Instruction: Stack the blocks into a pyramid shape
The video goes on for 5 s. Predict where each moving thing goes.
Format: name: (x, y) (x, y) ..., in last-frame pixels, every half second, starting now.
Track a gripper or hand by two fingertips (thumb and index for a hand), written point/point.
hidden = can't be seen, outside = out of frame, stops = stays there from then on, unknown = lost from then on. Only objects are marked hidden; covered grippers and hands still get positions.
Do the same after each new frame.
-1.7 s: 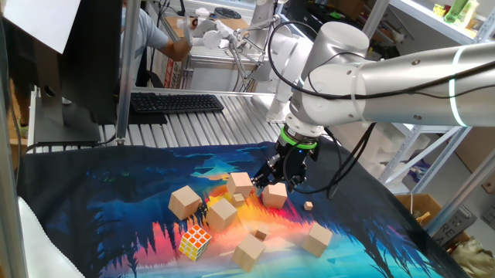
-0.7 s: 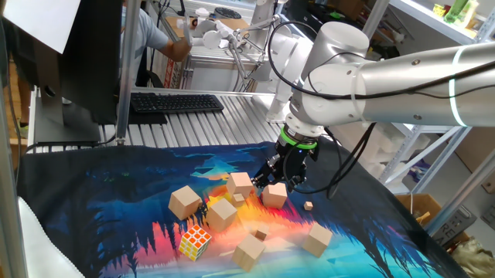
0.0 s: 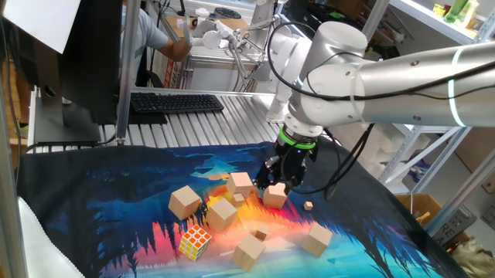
operator's hand: (193, 25)/(186, 20) (193, 25)/(186, 20) (194, 25)/(187, 20) (194, 25)/(187, 20) (195, 25)/(188, 19) (197, 25)/(190, 19) (201, 26)/(193, 21) (205, 27)/(196, 23) (210, 29)/(200, 25) stops
gripper: (257, 195)/(287, 193) (264, 196)/(278, 197) (270, 196)/(271, 196) (265, 190)/(272, 191) (265, 188)/(278, 189) (266, 185)/(279, 186) (270, 182)/(282, 185) (276, 182)/(288, 187) (281, 182)/(290, 190) (279, 177)/(289, 188) (278, 174)/(287, 188)

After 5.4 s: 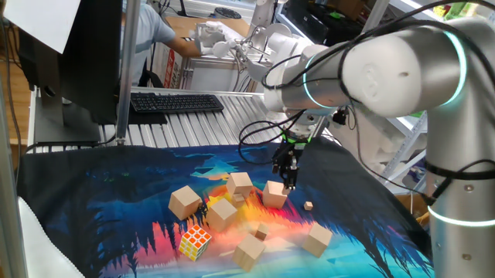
operator's hand: (212, 32)/(201, 28) (212, 33)/(201, 28) (212, 33)/(201, 29) (211, 33)/(200, 28) (209, 29)/(198, 24) (208, 22)/(197, 17) (210, 17)/(200, 13) (213, 15)/(202, 11) (213, 17)/(202, 12) (214, 19)/(204, 14) (215, 20)/(204, 16)

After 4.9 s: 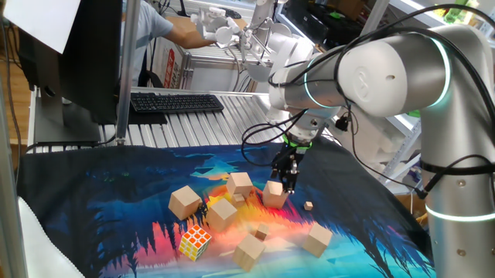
large wooden cube: (275, 195) (275, 195) (274, 195) (274, 195) (272, 193) (270, 191) (268, 190) stops
operator's hand: (215, 20)/(204, 15) (215, 22)/(204, 17) (215, 22)/(204, 18) (215, 22)/(205, 18) (215, 22)/(205, 18) (213, 21)/(203, 17) (212, 21)/(203, 16) (213, 20)/(204, 16) (214, 20)/(205, 15) (221, 21)/(212, 17) (224, 21)/(215, 17)
gripper: (273, 177)/(283, 197) (273, 181)/(282, 200) (273, 183)/(282, 202) (273, 187)/(280, 201) (271, 188)/(277, 200) (268, 186)/(274, 199) (266, 183)/(272, 196) stops

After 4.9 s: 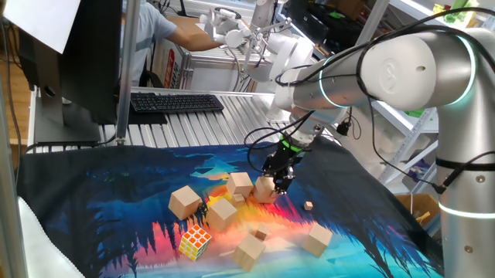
large wooden cube: (265, 190) (265, 190) (263, 189) (262, 187) (259, 185) stops
gripper: (263, 184)/(272, 196) (263, 184)/(272, 196) (260, 183)/(268, 195) (259, 181)/(267, 193) (255, 178)/(263, 191) stops

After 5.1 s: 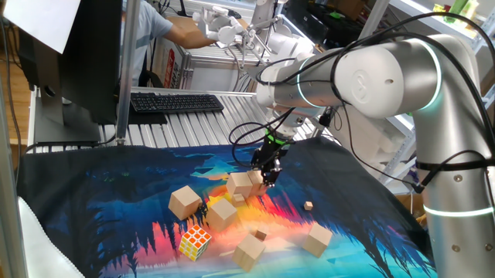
operator's hand: (218, 19)/(209, 14) (218, 19)/(209, 15) (217, 19)/(208, 15) (217, 19)/(208, 15) (217, 19)/(206, 14) (214, 15)/(204, 11) (212, 12)/(201, 7) (209, 10)/(198, 5) (207, 9)/(196, 4) (200, 9)/(189, 4) (199, 9)/(188, 5)
gripper: (253, 178)/(261, 190) (253, 179)/(261, 191) (252, 178)/(260, 190) (252, 178)/(260, 190) (251, 173)/(263, 192) (248, 171)/(259, 188) (247, 165)/(258, 181) (240, 165)/(254, 181) (236, 168)/(248, 180) (226, 172)/(238, 183) (222, 176)/(235, 188)

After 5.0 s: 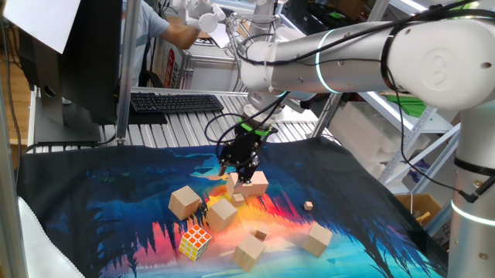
operator's hand: (199, 9)/(188, 5) (200, 10)/(189, 5) (220, 13)/(210, 9) (227, 19)/(217, 14) (224, 19)/(213, 14) (215, 19)/(204, 14) (211, 19)/(200, 15) (208, 20)/(198, 16) (207, 21)/(196, 16) (206, 23)/(195, 18) (204, 24)/(195, 20)
gripper: (222, 176)/(235, 188) (221, 178)/(235, 189) (220, 178)/(236, 188) (220, 179)/(237, 188) (217, 179)/(234, 189) (202, 178)/(217, 188) (190, 179)/(205, 190) (185, 183)/(199, 194) (184, 185)/(197, 197) (180, 185)/(198, 201) (178, 187)/(196, 203)

